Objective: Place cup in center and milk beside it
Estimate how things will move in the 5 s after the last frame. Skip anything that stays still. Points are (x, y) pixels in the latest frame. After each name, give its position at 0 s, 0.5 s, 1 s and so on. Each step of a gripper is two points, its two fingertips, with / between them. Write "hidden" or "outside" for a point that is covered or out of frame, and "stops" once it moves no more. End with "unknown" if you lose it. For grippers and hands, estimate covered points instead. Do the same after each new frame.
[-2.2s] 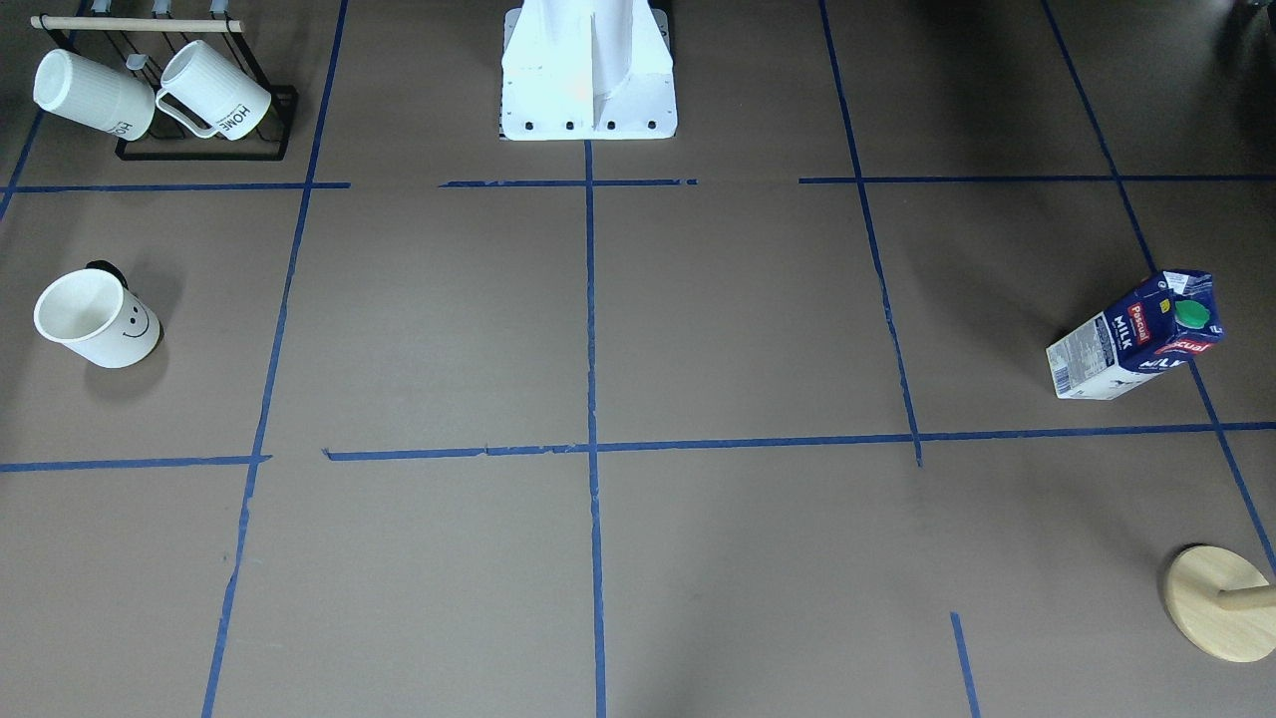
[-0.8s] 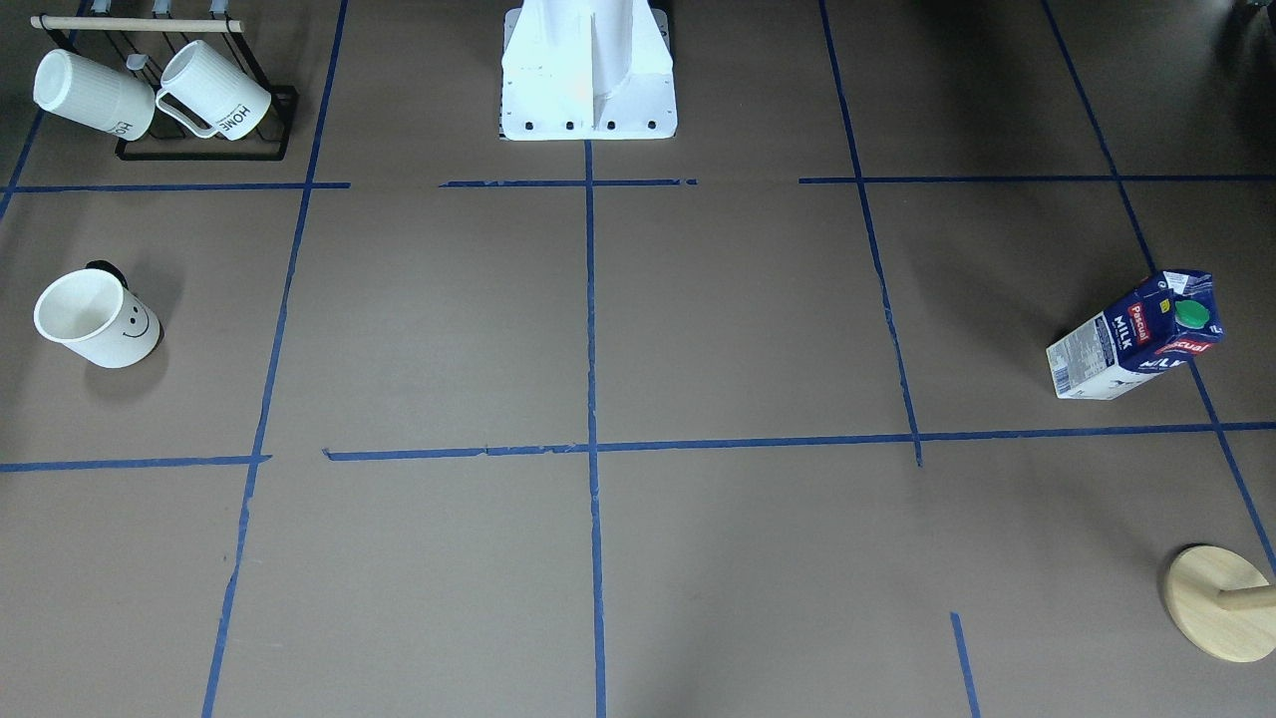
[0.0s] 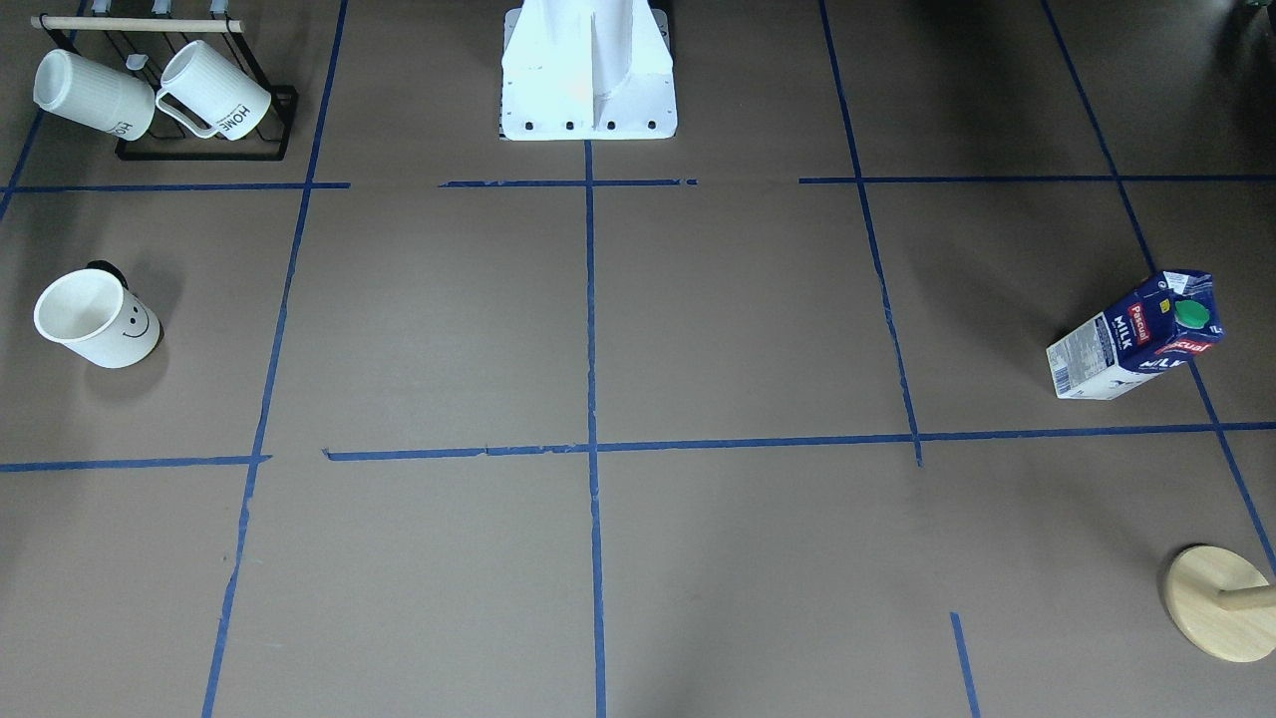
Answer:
white mug with black handle: (98, 317) (98, 317) (98, 317) (98, 317) (98, 317) (100, 315) (109, 305) (155, 294) (300, 282) (408, 298) (491, 334)
robot's right gripper: outside outside (44, 319)/outside (83, 317)/(12, 326) (85, 320)/(15, 328) (76, 327)/(37, 331) (70, 318)/(64, 319) (117, 284)/(112, 285) (336, 281)/(331, 281) (495, 313)/(490, 312) (528, 341)/(523, 339)

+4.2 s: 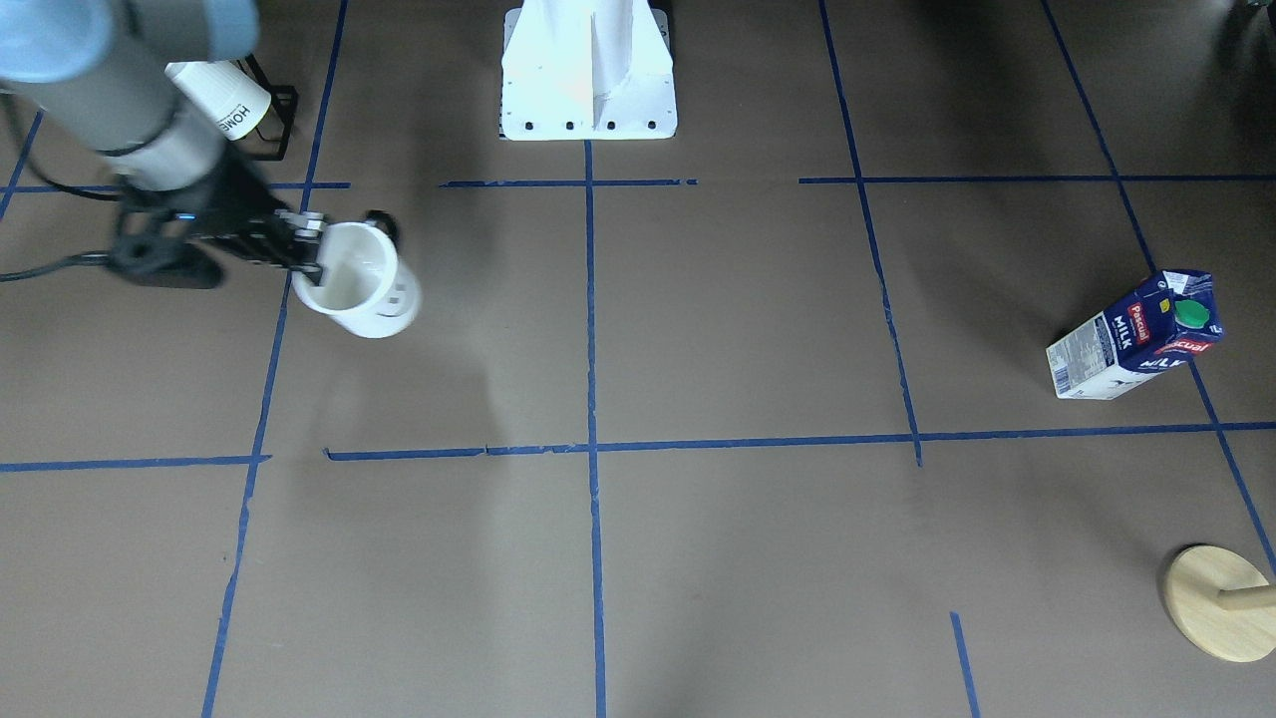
white mug with black handle: (359, 277) (442, 313) (525, 348) (562, 364) (553, 361) stops
robot's left gripper: outside outside outside outside outside outside outside outside outside/(1242, 207) (1262, 274)/(1181, 270) (1232, 298)/(1153, 296)
robot's right gripper: (427, 291)/(422, 291) (512, 324)/(506, 322) (535, 353)/(531, 352) (531, 355)/(526, 353) (522, 349)/(517, 348) (539, 351)/(504, 341) (553, 345)/(484, 328) (503, 330)/(428, 315) (363, 293)/(273, 290) (240, 276)/(144, 280) (230, 277)/(134, 282)

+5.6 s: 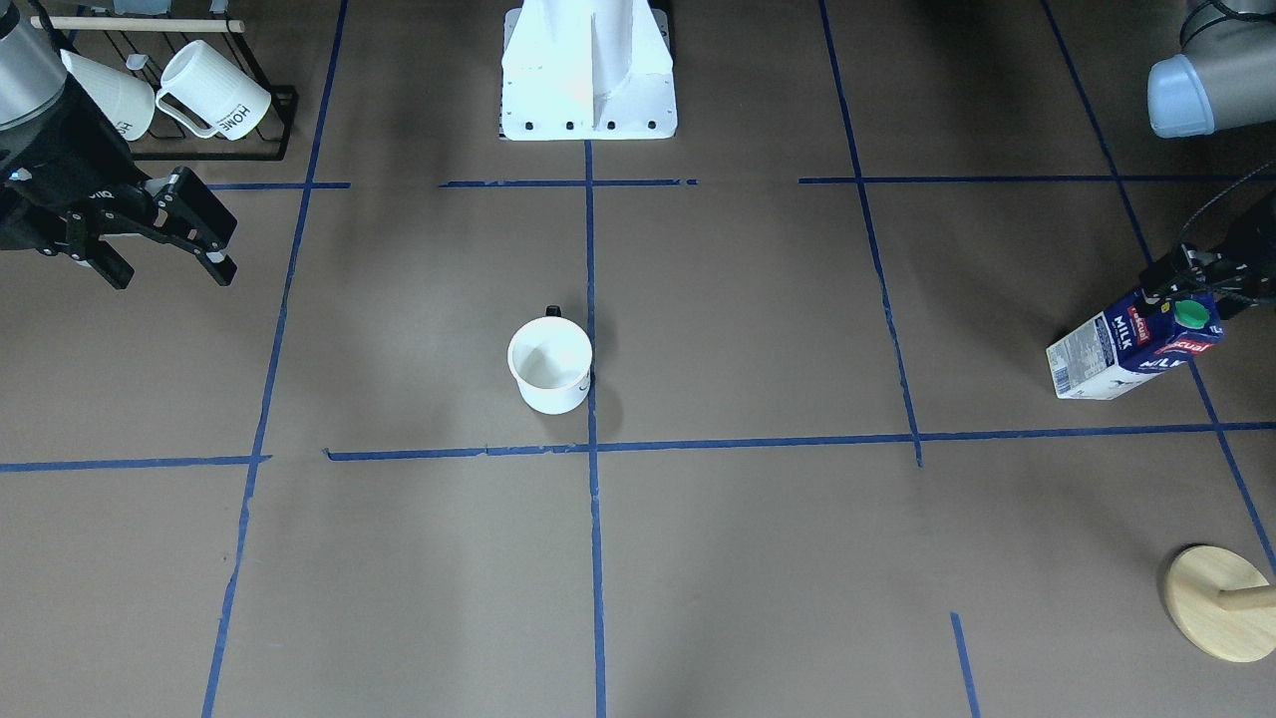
blue and white milk carton: (1134, 337) (1134, 337) (1101, 335) (995, 329) (889, 322) (792, 319) (728, 329) (664, 338) (641, 338) (635, 334) (628, 330)
robot's left gripper: (1220, 312)/(1143, 311) (1206, 317)/(1144, 316) (1193, 313)/(1157, 312) (1172, 278)/(1132, 278) (990, 273)/(951, 276) (814, 290)/(775, 294) (721, 299)/(682, 302) (676, 317)/(639, 321) (662, 324)/(626, 328) (654, 318)/(617, 321) (672, 308)/(594, 313)
robot's right gripper: (228, 278)/(132, 283) (226, 283)/(130, 286) (227, 284)/(131, 287) (203, 285)/(105, 289) (106, 278)/(5, 288) outside outside outside outside outside outside

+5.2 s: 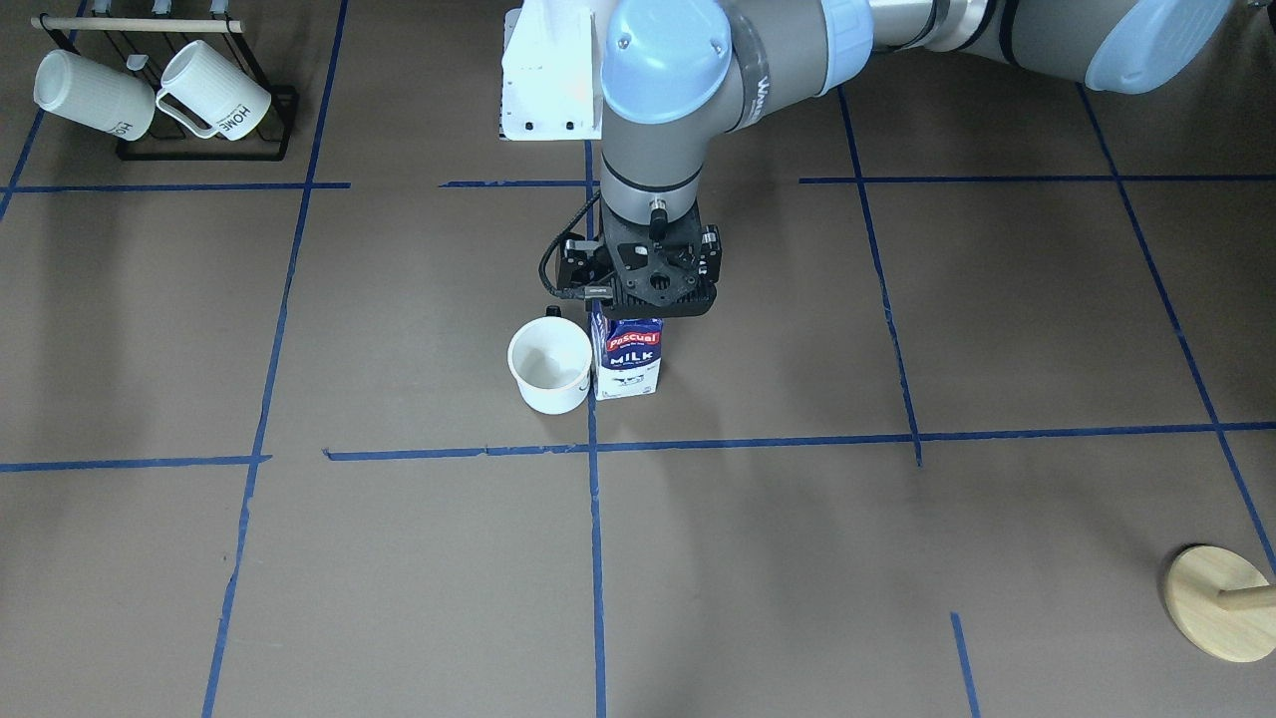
robot's left gripper: (673, 301)/(590, 305) (760, 264)/(669, 269) (998, 260)/(905, 257) (1204, 256)/(1111, 249) outside outside outside stops

